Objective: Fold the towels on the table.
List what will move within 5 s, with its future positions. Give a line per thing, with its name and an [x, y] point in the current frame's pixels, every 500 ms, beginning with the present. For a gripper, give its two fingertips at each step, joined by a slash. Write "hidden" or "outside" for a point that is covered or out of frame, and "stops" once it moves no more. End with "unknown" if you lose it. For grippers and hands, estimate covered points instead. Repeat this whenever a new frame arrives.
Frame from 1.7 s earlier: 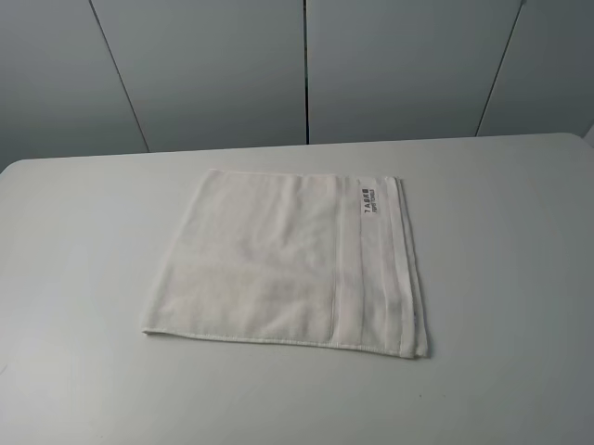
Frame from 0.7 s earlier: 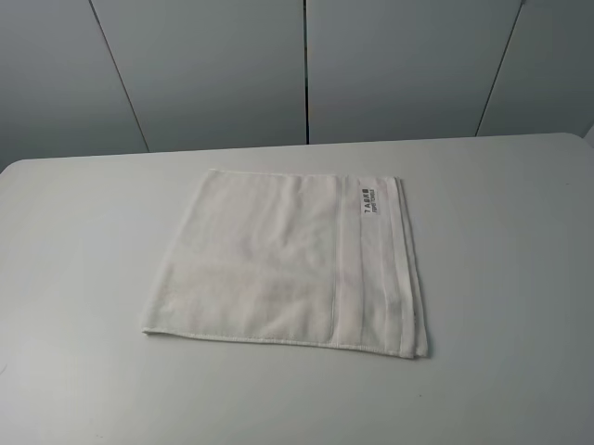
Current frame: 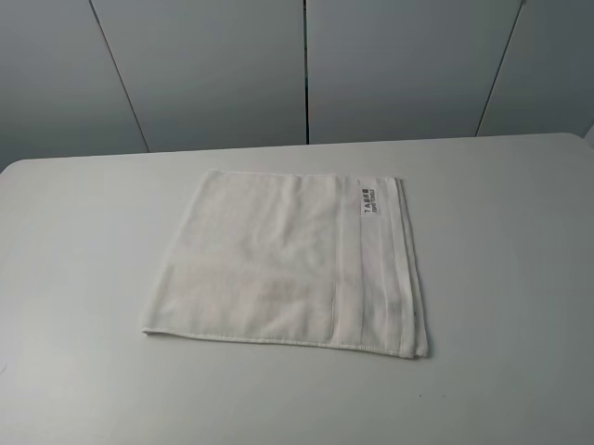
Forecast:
left gripper: outside outside outside [28, 200]/[29, 196] [89, 231]/[89, 226] [143, 292]/[145, 260] [149, 333]/[155, 278] [157, 352]/[167, 297] stops
right gripper: outside outside outside [538, 174]/[537, 169] [491, 224]/[489, 219] [432, 308]/[434, 286] [416, 346]/[420, 310] [415, 352]/[417, 317] [421, 360]/[424, 329] [422, 372]/[422, 344] [414, 374]/[416, 346]

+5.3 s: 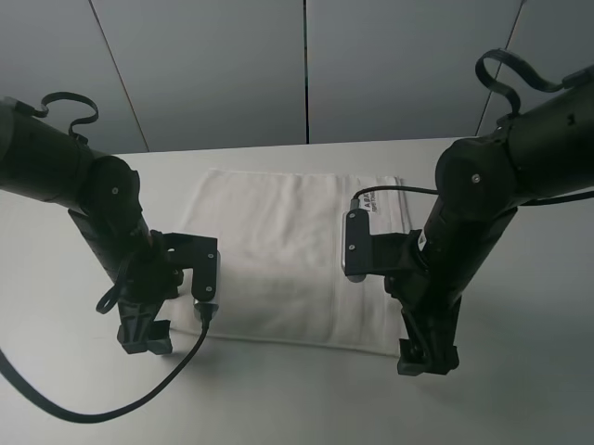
white towel: [291, 262] [290, 261] [290, 259] [291, 256] [291, 254] [289, 253] [288, 253] [288, 247] [288, 238] [282, 228] [287, 237]
left gripper: [162, 352]/[170, 299] [162, 352]/[170, 299] [164, 343]/[171, 299] [168, 324]/[172, 299] [170, 305]/[172, 297] [168, 293]/[169, 285] [166, 280]/[166, 273] [172, 259]/[171, 252] [187, 218]/[184, 213] [171, 183]/[164, 188] [177, 178]/[154, 182]
right gripper: [408, 373]/[411, 346] [414, 376]/[411, 356] [406, 356]/[403, 343] [400, 340]/[397, 330] [393, 326]/[392, 317] [386, 319]/[388, 308] [379, 312]/[383, 298] [359, 286]/[368, 272] [350, 239]/[358, 232] [340, 217]/[350, 214] [348, 204]/[367, 222]

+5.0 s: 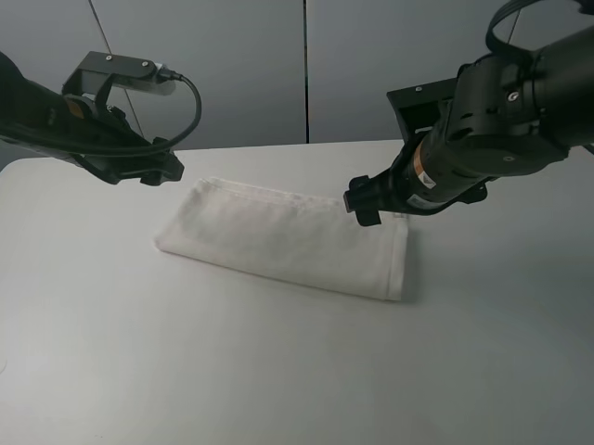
white towel: [288, 238] [288, 238] [288, 238] [288, 238] [288, 238] [285, 237] [274, 232] [259, 227] [246, 221] [241, 213] [236, 205]
left gripper: [177, 177]/[153, 182] [161, 191]/[112, 186] [172, 209]/[128, 201] [177, 223]/[136, 213] [179, 224]/[138, 216] [180, 224]/[140, 217] [180, 224]/[140, 217] [180, 224]/[140, 217] [180, 224]/[140, 216] [179, 221]/[140, 212] [178, 219]/[139, 208]
right gripper: [349, 203]/[368, 222] [339, 188]/[360, 209] [353, 217]/[409, 225] [357, 246]/[425, 250] [356, 254]/[417, 258] [363, 254]/[398, 253] [346, 234]/[365, 231] [305, 203]/[326, 202] [268, 174]/[290, 176] [251, 164]/[273, 167] [234, 153]/[256, 158]

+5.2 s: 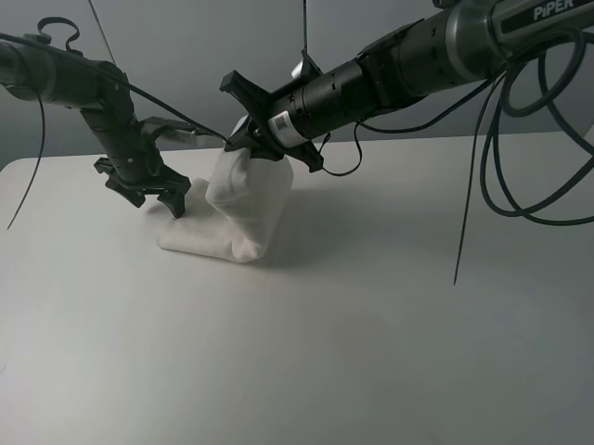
white towel: [234, 202] [235, 209] [236, 215] [237, 221] stops
left gripper: [178, 218]/[139, 207] [166, 212]/[126, 202] [154, 206]/[113, 197] [133, 185]/[89, 177] [78, 119]/[31, 110] [7, 121]/[0, 116] outside outside outside outside outside
right gripper: [227, 149]/[249, 154] [216, 141]/[251, 151] [204, 133]/[253, 149] [211, 118]/[266, 133] [296, 87]/[331, 79] [389, 98]/[435, 99] [505, 166]/[513, 169] outside outside outside outside

